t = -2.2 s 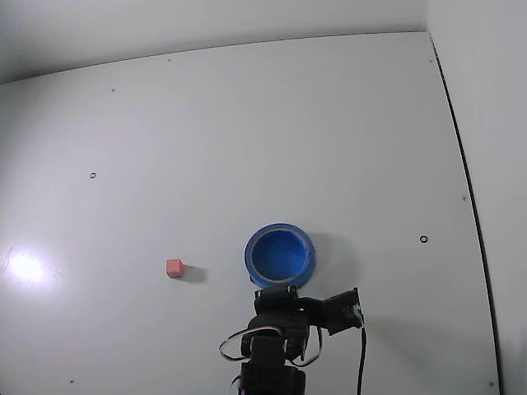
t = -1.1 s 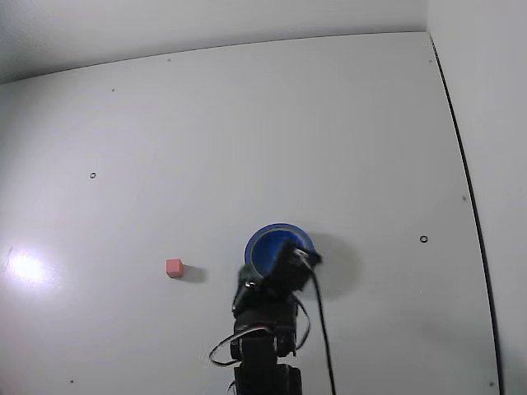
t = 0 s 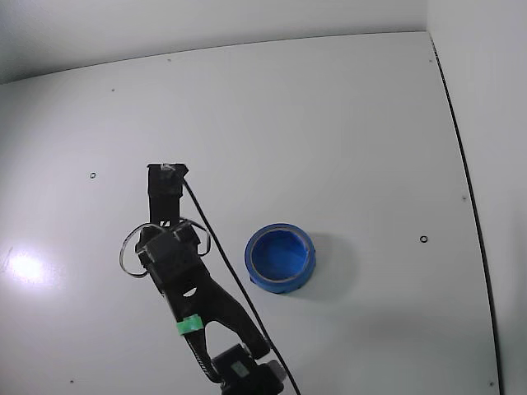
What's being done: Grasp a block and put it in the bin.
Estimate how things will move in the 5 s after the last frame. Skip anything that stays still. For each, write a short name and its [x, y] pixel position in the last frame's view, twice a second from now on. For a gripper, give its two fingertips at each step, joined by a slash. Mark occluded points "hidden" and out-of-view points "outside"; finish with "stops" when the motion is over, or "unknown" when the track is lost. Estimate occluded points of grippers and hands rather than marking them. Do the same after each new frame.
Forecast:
gripper: [173, 247]/[142, 241] [179, 274]/[149, 269] [178, 272]/[149, 268] [181, 276]/[152, 272] [175, 268]/[147, 264] [191, 258]/[182, 256] [263, 211]/[254, 204] [276, 256]/[268, 249] [276, 259]/[257, 243] [259, 208]/[259, 207] [283, 230]/[283, 230]

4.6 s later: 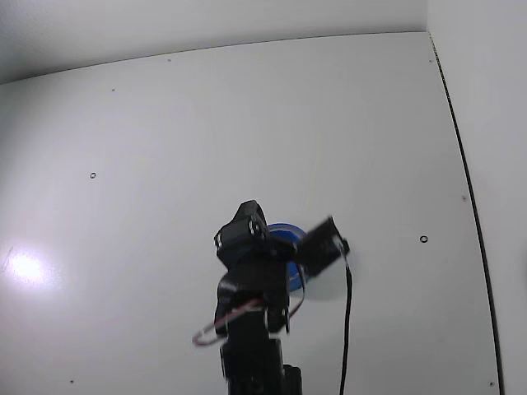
gripper: [254, 202]/[254, 202] [295, 251]/[295, 250] [302, 300]/[302, 300] [285, 320]/[285, 319] stops

